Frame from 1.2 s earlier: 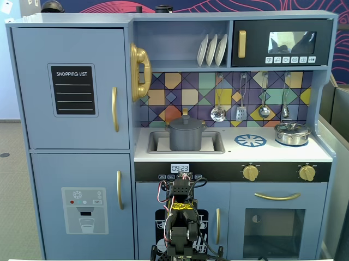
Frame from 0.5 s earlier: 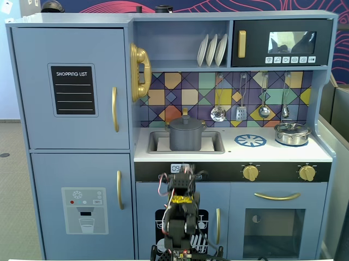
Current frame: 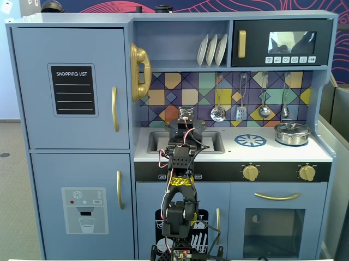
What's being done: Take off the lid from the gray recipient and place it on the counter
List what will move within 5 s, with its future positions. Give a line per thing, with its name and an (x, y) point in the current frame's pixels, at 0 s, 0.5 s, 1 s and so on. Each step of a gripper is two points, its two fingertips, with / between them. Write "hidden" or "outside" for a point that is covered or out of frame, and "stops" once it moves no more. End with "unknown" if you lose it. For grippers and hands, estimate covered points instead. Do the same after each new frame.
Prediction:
gray pot lid: (185, 123) (185, 123) (185, 123) (185, 123) (185, 123) (193, 117) (226, 124) (246, 139) (246, 147) (242, 148) (241, 147)
black robot gripper: (182, 132)/(191, 132) (181, 125)/(193, 125) (181, 123)/(192, 123) (181, 121)/(191, 121) (182, 120)/(189, 120) (191, 113)/(196, 113) (224, 120)/(229, 121) (243, 134)/(248, 136) (243, 142)/(248, 143) (240, 143)/(248, 145) (225, 143)/(238, 147)

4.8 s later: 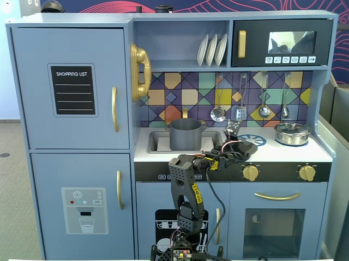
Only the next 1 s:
black robot gripper: (238, 143)/(251, 146) (206, 143)/(218, 147) (187, 168)/(193, 169)

